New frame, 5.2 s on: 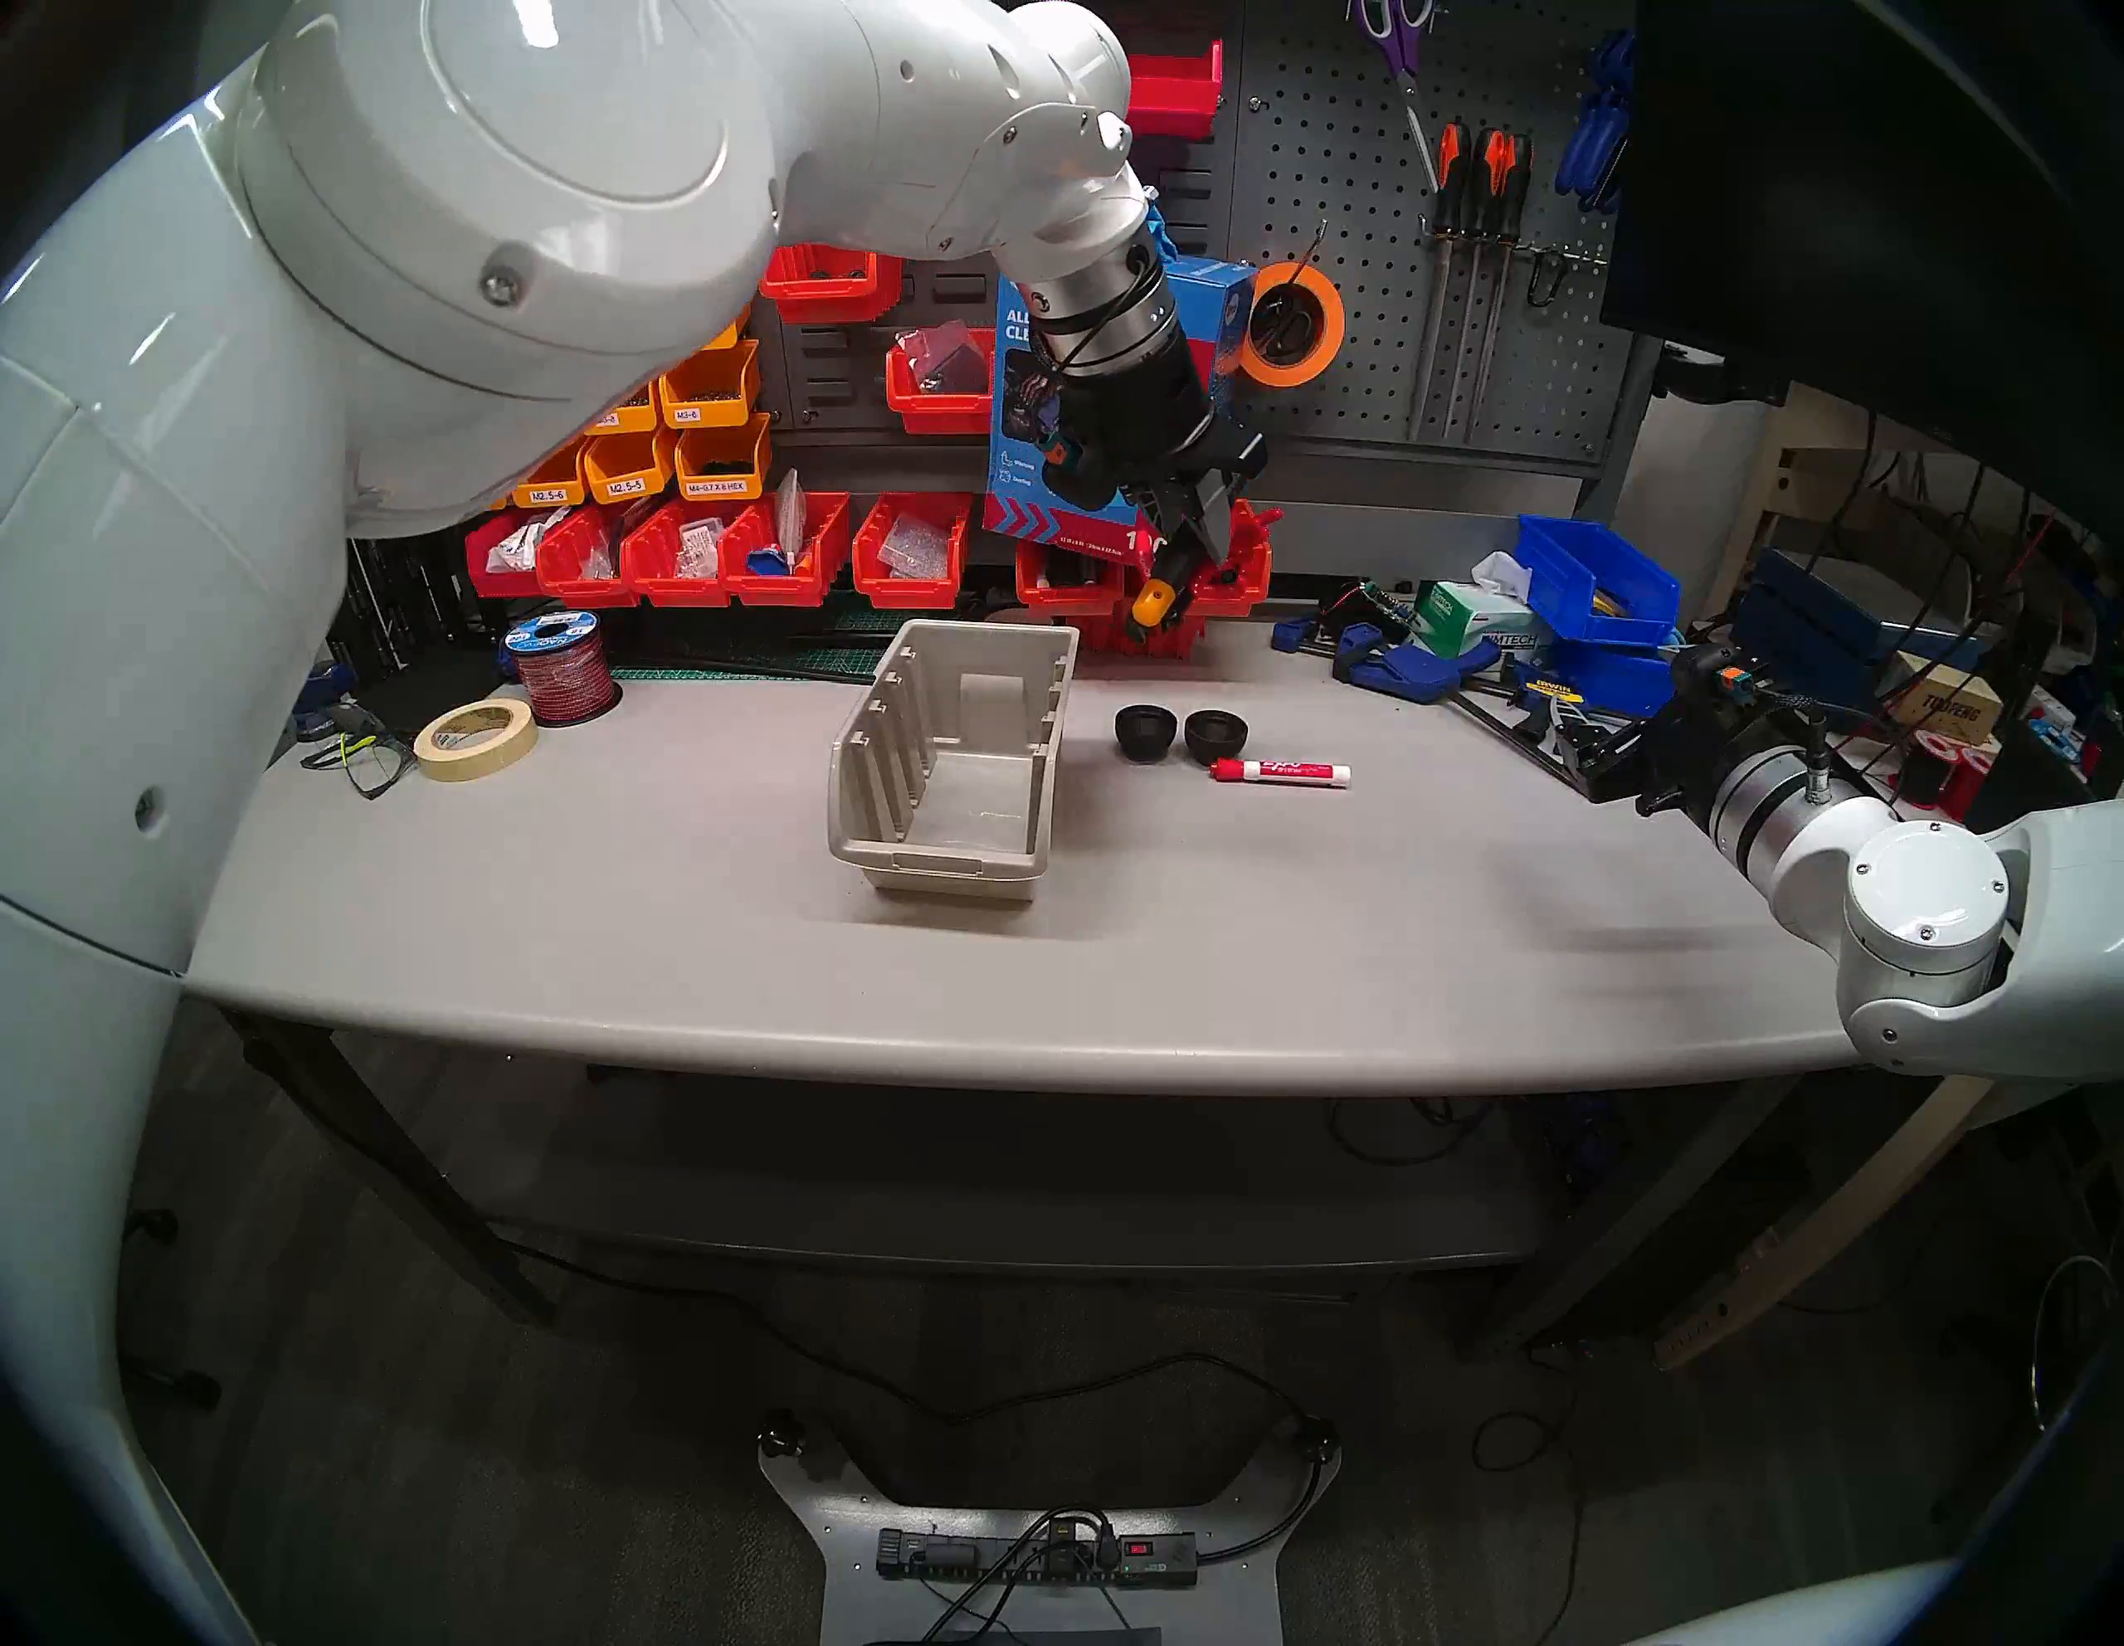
black and yellow utility knife: [1175, 571] [1228, 737] [1248, 820] [1254, 843] [1227, 821] [1206, 805] stops
red-handled pliers: [1182, 571] [1231, 737] [1248, 820] [1254, 840] [1231, 828] [1209, 813] [1199, 806] stops
robot's left gripper: [1211, 515]/[1190, 510] [1255, 683]/[1234, 678] [1270, 761]/[1251, 756] [1272, 788]/[1252, 783] [1246, 785]/[1229, 780] [1254, 789]/[1195, 767] [1252, 785]/[1188, 760] [1242, 770]/[1171, 742] [1250, 749]/[1178, 720] [1281, 661]/[1204, 638] [1202, 538]/[1126, 517]

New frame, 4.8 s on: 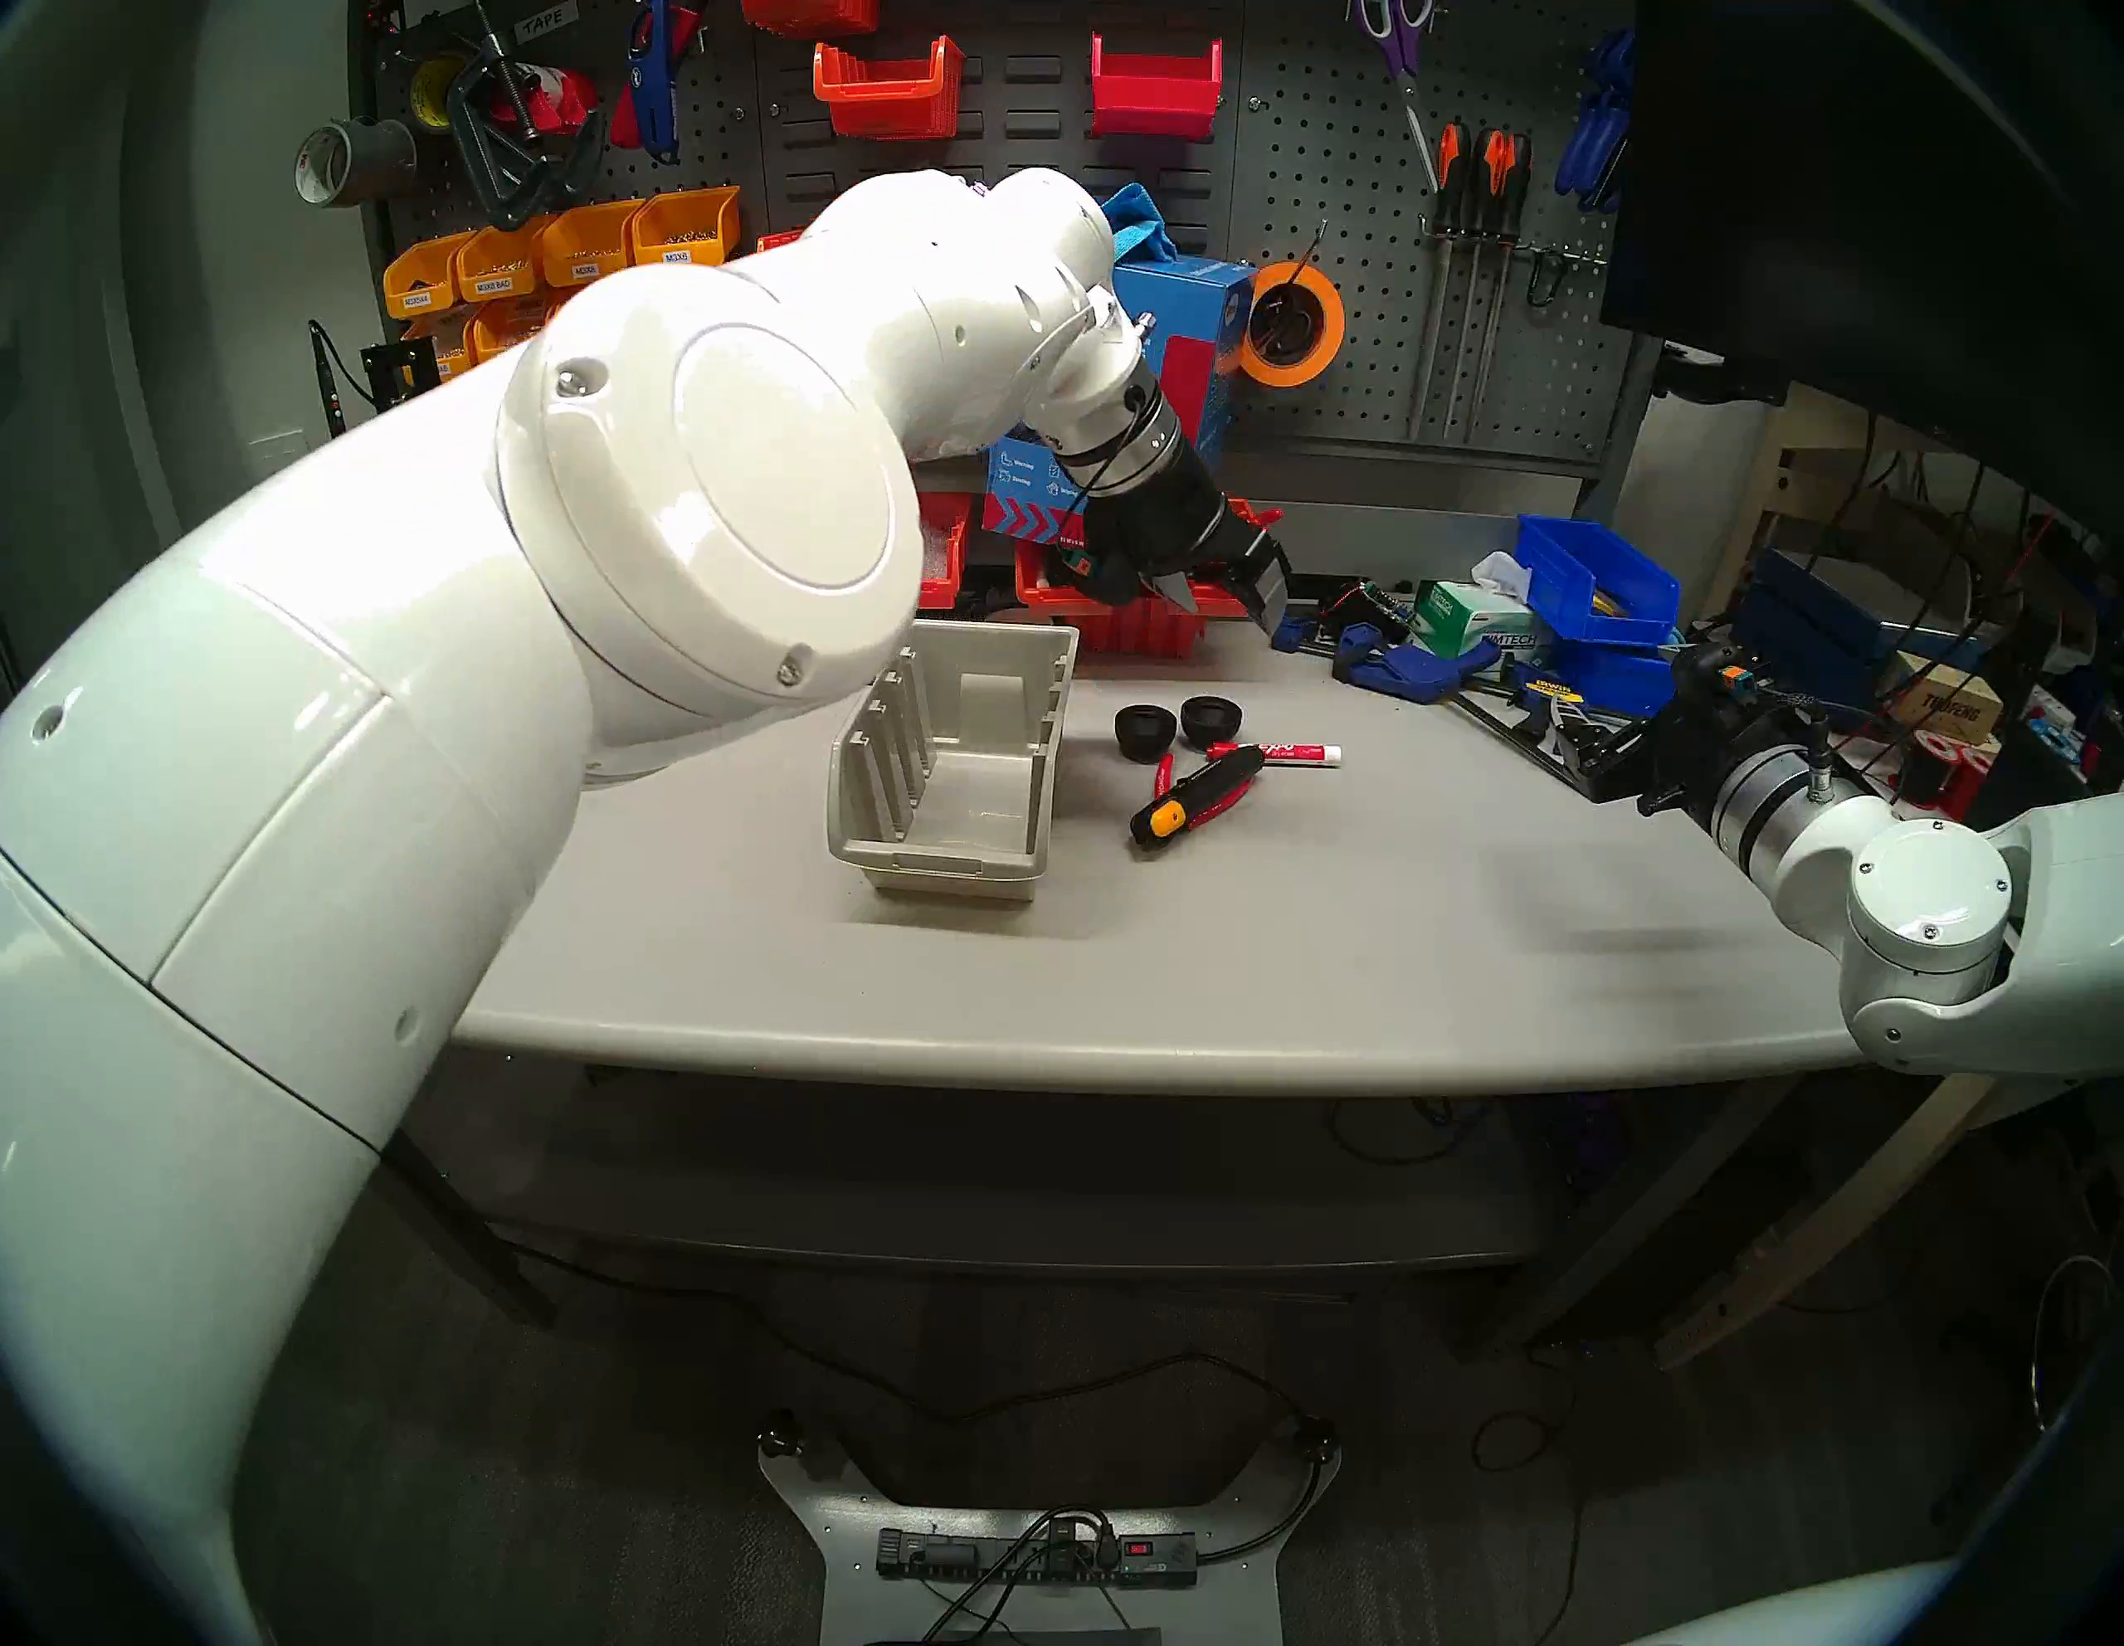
grey plastic storage box: [952, 760] [952, 760] [952, 760] [960, 768] [993, 790] [1015, 800] [1015, 800] [1015, 800] [1010, 808] [1002, 791] [994, 712]
robot's left gripper: [1250, 581]/[1173, 560] [1103, 501]/[1030, 476] [937, 548]/[868, 508] [904, 614]/[833, 572] [948, 626]/[874, 596] [954, 626]/[879, 603] [978, 616]/[901, 599] [975, 708]/[900, 690] [960, 756]/[943, 753] [946, 741]/[930, 738] [947, 638]/[937, 637]

